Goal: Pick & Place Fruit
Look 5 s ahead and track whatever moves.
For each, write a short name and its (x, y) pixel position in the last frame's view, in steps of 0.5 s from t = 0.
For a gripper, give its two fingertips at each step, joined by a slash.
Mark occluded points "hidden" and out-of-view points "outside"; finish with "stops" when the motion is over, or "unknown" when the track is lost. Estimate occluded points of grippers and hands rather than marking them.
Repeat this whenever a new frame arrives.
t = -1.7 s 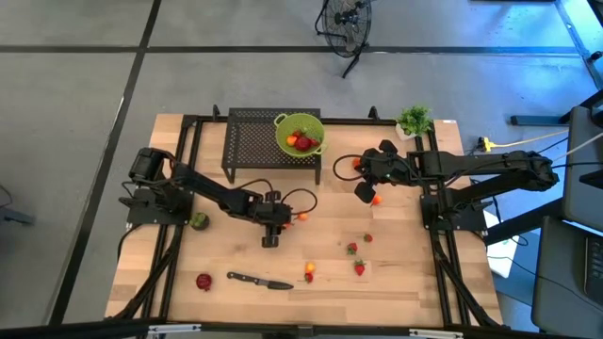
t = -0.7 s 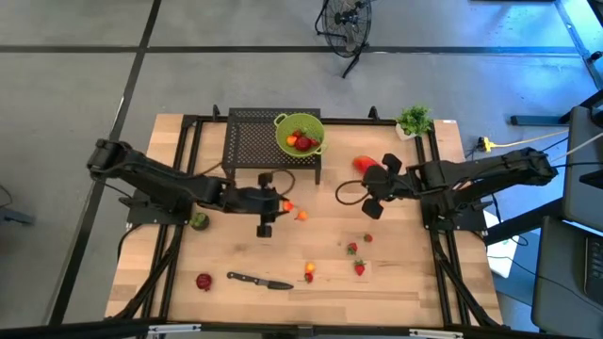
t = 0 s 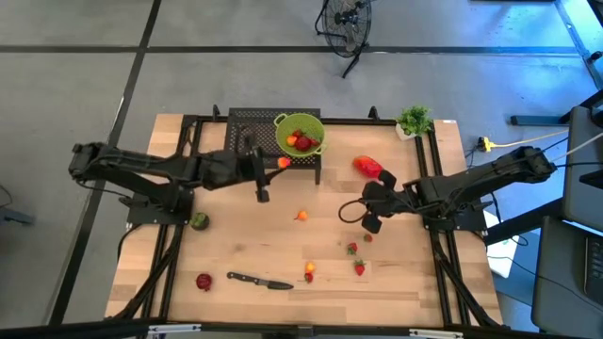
orange-red cherry: (284, 162) (280, 131) (287, 125) (290, 135) (290, 137) (292, 147) stops
robot's left gripper: (285, 156)/(288, 166) (282, 125)/(286, 135) (288, 121)/(292, 129) (290, 135)/(293, 143) (289, 137)/(293, 144) (289, 135)/(293, 144) (288, 132)/(293, 144) (275, 145)/(278, 158) (266, 181)/(269, 195) (262, 209)/(264, 222) (258, 216)/(261, 229)
robot's right gripper: (359, 201)/(359, 201) (355, 202)/(356, 201) (355, 202)/(355, 201) (355, 202)/(355, 202) (355, 202)/(355, 201) (355, 202)/(355, 201) (356, 202)/(356, 202) (361, 205)/(361, 205) (368, 207)/(368, 206) (377, 203)/(378, 202) (373, 203)/(380, 197)

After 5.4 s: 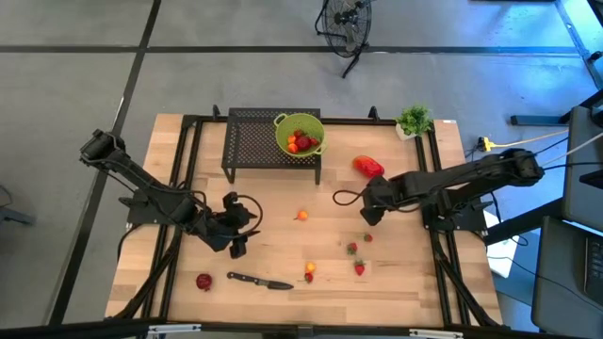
orange-red cherry: hidden hidden hidden hidden hidden hidden hidden hidden (303, 172) (301, 156) (306, 143)
robot's left gripper: (258, 218)/(260, 232) (258, 217)/(260, 230) (258, 217)/(260, 230) (258, 218)/(260, 231) (257, 217)/(260, 231) (259, 211)/(263, 224) (262, 201)/(266, 214) (280, 188)/(283, 202) (281, 188)/(284, 202) (265, 200)/(268, 213) (262, 208)/(264, 221)
robot's right gripper: (372, 209)/(383, 200) (371, 204)/(385, 194) (372, 204)/(383, 198) (374, 204)/(380, 200) (368, 204)/(373, 200) (340, 201)/(345, 197) (321, 199)/(324, 195) (309, 196)/(311, 191) (299, 175)/(301, 169) (297, 157)/(300, 151) (307, 136)/(310, 131)

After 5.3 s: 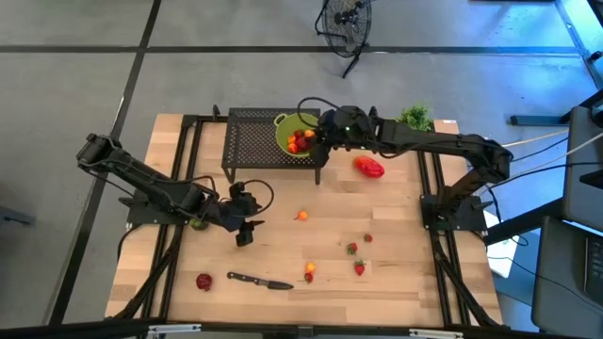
orange-red cherry: (309, 134) (312, 136) (313, 136) (313, 146) stops
robot's left gripper: (262, 208)/(264, 221) (262, 208)/(264, 221) (262, 208)/(264, 221) (261, 208)/(264, 221) (261, 212)/(262, 225) (267, 211)/(268, 224) (267, 213)/(268, 227) (261, 227)/(261, 241) (259, 237)/(258, 252) (250, 253)/(249, 270) (245, 262)/(245, 278)
robot's right gripper: (306, 138)/(310, 133) (310, 140)/(313, 135) (311, 140)/(316, 133) (309, 141)/(316, 130) (314, 137)/(322, 125) (333, 148)/(337, 140) (346, 162)/(348, 158) (347, 174)/(348, 172) stops

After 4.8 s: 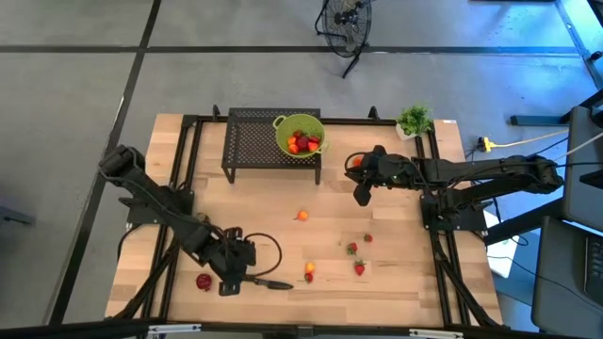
black-handled knife: (260, 281) (260, 281) (260, 281) (260, 281) (260, 280) (259, 277) (259, 276) (259, 277) (259, 278) (262, 265) (258, 237)
robot's left gripper: (246, 259)/(246, 276) (243, 264)/(243, 280) (245, 269)/(245, 285) (245, 268)/(244, 283) (244, 270)/(243, 278) (243, 273)/(242, 278) (242, 273)/(242, 279) (243, 274)/(242, 279) (243, 274)/(243, 280) (248, 263)/(248, 269) (246, 236)/(246, 243)

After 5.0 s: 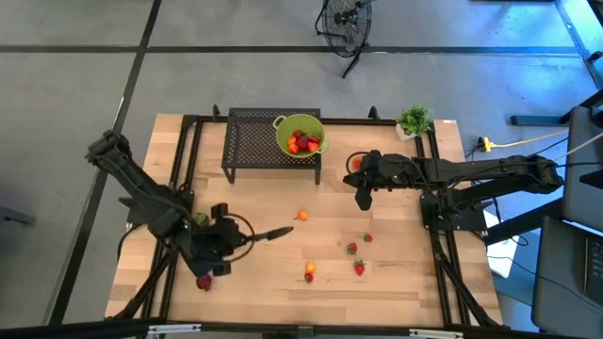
black-handled knife: (258, 237) (261, 201) (257, 161) (252, 133) (248, 120) (245, 118) (245, 122) (248, 130) (250, 136) stops
robot's left gripper: (246, 236)/(246, 243) (249, 204)/(250, 210) (245, 171)/(248, 176) (243, 147)/(247, 150) (242, 140)/(246, 141) (241, 136)/(245, 136) (245, 143)/(250, 143) (244, 146)/(249, 145) stops

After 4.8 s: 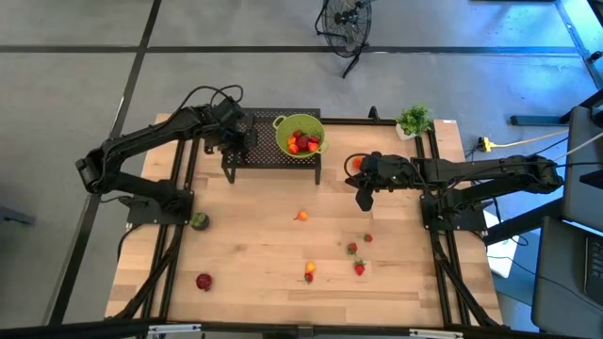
robot's left gripper: (243, 151)/(248, 150) (242, 150)/(249, 149) (245, 149)/(252, 148) (241, 143)/(247, 144) (238, 144)/(243, 148) (251, 164)/(253, 169) (255, 187)/(257, 193) (253, 199)/(255, 206) (252, 204)/(253, 211) stops
robot's right gripper: (346, 182)/(346, 181) (345, 183)/(346, 180) (345, 182)/(346, 181) (345, 184)/(345, 183) (345, 195)/(345, 195) (362, 215)/(362, 215) (373, 238)/(373, 237) (377, 248)/(377, 245) (373, 250)/(377, 237) (368, 246)/(372, 233) (369, 241)/(372, 233)

